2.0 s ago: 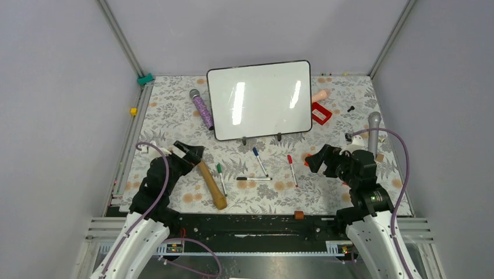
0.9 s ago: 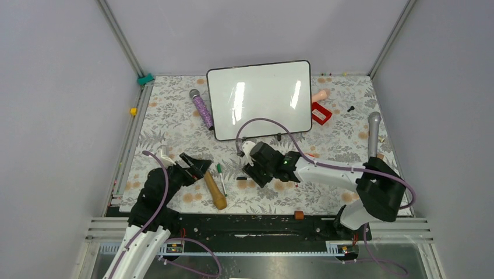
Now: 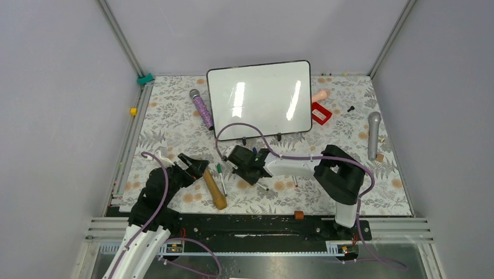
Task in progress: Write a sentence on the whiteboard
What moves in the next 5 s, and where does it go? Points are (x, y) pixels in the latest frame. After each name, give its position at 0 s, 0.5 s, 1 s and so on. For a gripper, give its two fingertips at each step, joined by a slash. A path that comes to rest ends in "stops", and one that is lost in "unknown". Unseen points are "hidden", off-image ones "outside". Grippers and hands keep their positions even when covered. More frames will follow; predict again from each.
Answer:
black marker with white barrel: (254, 181) (261, 183) (259, 181) (257, 180) (257, 180) (256, 181) (252, 175) (248, 166) (246, 165) (249, 164) (251, 165)
black marker cap: (240, 173) (248, 174) (247, 172) (248, 172) (248, 172) (247, 172) (243, 169) (240, 162) stops
robot's left gripper: (195, 170)/(207, 161) (217, 177)/(224, 168) (233, 179)/(239, 171) (241, 177)/(245, 172) (242, 172)/(245, 170) (246, 174)/(247, 174) (244, 168)/(244, 167) (242, 162)/(243, 162) stops
robot's right gripper: (251, 179)/(252, 178) (259, 179)/(260, 179) (256, 179)/(256, 178) (252, 180)/(253, 179) (252, 180)/(252, 180) (252, 180)/(252, 180) (256, 186)/(270, 170) (252, 173)/(264, 165) (250, 167)/(257, 164) (252, 168)/(258, 165) (253, 168)/(254, 167)

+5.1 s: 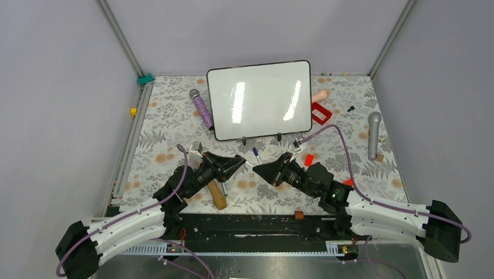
black marker with white barrel: (251, 165) (261, 171) (291, 177) (296, 180) (299, 184) (297, 184) (292, 182) (290, 178) (292, 172) (291, 153) (301, 134)
black marker cap: (241, 159) (219, 147) (228, 162) (233, 169) stops
robot's left gripper: (244, 160)/(244, 160) (221, 147)/(221, 147) (227, 160)/(227, 160) (232, 171)/(233, 171) (230, 174)/(234, 173) (227, 164)/(235, 162) (217, 162)/(225, 161) (203, 169)/(222, 168) (198, 162)/(218, 165) (195, 144)/(217, 148) (187, 130)/(205, 123)
robot's right gripper: (253, 168)/(254, 167) (261, 172)/(262, 172) (284, 174)/(285, 174) (294, 180)/(295, 180) (297, 186)/(298, 186) (293, 186)/(295, 186) (287, 184)/(289, 184) (284, 182)/(286, 182) (292, 181)/(293, 180) (288, 151)/(290, 150) (299, 128)/(301, 128)

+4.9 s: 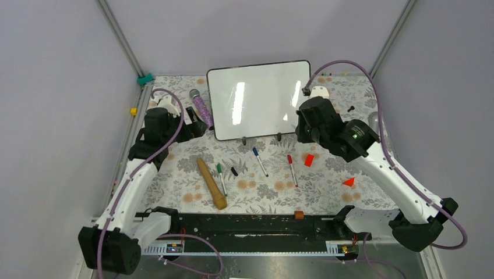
black marker with white barrel: (302, 135) (295, 130) (276, 111) (252, 85) (230, 62) (232, 67) (233, 70) (235, 75) (235, 71) (236, 74) (237, 78)
robot's left gripper: (187, 130)/(206, 125) (187, 111)/(202, 101) (193, 99)/(205, 87) (199, 108)/(208, 96) (210, 107)/(217, 103) (209, 118)/(221, 117) (217, 120)/(226, 120) (216, 119)/(223, 119) (221, 119)/(224, 118) stops
robot's right gripper: (298, 130)/(299, 130) (293, 128)/(295, 127) (270, 97)/(272, 97) (230, 55)/(231, 55) (225, 61)/(227, 60) (228, 66)/(229, 65) (229, 69)/(231, 68) (233, 75)/(234, 74) (231, 69)/(232, 69) (231, 71)/(232, 71) (231, 74)/(233, 74)

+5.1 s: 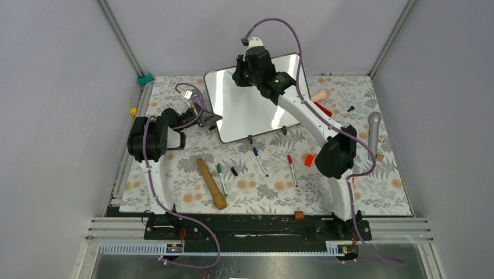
whiteboard: (258, 98) (260, 99) (262, 99) (264, 100) (266, 102) (269, 106) (271, 113) (274, 122) (276, 128) (273, 129) (272, 129)
black marker with white barrel: (238, 79) (293, 66) (313, 70) (322, 79) (321, 76) (321, 87) (326, 102) (329, 113) (332, 119) stops
blue-capped marker: (260, 162) (260, 162) (260, 162) (260, 162) (260, 162) (259, 162) (257, 165) (253, 170) (253, 174) stops
robot's left gripper: (221, 116)/(221, 116) (223, 117)/(223, 117) (226, 117)/(226, 117) (227, 118)/(227, 118) (228, 119)/(228, 119) (230, 122)/(230, 122) (230, 130)/(230, 130) (231, 137)/(230, 137) (232, 143)/(232, 143) stops
robot's right gripper: (234, 77)/(235, 76) (291, 63)/(292, 64) (310, 67)/(310, 68) (320, 75)/(320, 76) (314, 71)/(314, 73) (312, 84)/(312, 85) (318, 95)/(318, 97) (324, 104)/(324, 105) (329, 110)/(329, 111) stops

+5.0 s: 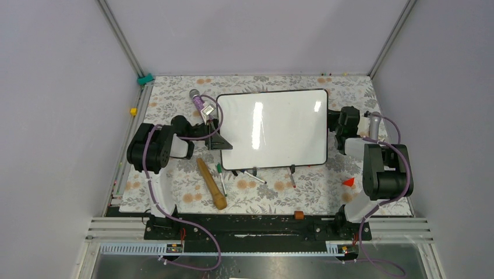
black marker with white barrel: (330, 119) (337, 117) (342, 116) (345, 116) (350, 115) (357, 113) (343, 102) (316, 87) (312, 95) (311, 104) (326, 106)
robot's left gripper: (235, 142)/(233, 146) (229, 140)/(227, 145) (213, 133)/(215, 141) (205, 134)/(208, 142) (201, 137)/(203, 139) (201, 141)/(201, 141) (185, 140)/(186, 139) (156, 149)/(170, 138) (164, 159)/(176, 146) (168, 157)/(180, 145) (169, 156)/(182, 144)
robot's right gripper: (328, 111)/(328, 112) (337, 111)/(337, 112) (342, 108)/(342, 110) (344, 110)/(344, 111) (351, 106)/(352, 108) (363, 105)/(363, 106) (340, 92)/(341, 93) (310, 89)/(311, 90) (319, 94)/(319, 96) (308, 103)/(309, 104) (331, 107)/(332, 109)

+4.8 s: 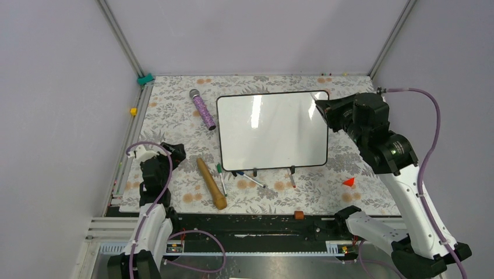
black marker with white barrel: (318, 104) (336, 108) (315, 106) (281, 104) (265, 105) (263, 107) (269, 108) (274, 107) (265, 98) (248, 73) (265, 82)
robot's left gripper: (168, 156)/(181, 145) (170, 155)/(183, 144) (180, 150)/(194, 143) (204, 143)/(219, 143) (210, 145)/(223, 146) (220, 146)/(227, 146) stops
robot's right gripper: (318, 102)/(318, 104) (342, 109)/(342, 111) (322, 97)/(323, 98) (281, 102)/(282, 102) (261, 104)/(262, 104) (262, 108)/(263, 108) (266, 107)/(267, 107) (273, 104)/(274, 104) (268, 102)/(269, 102) (250, 64)/(252, 64) (264, 86)/(265, 86)

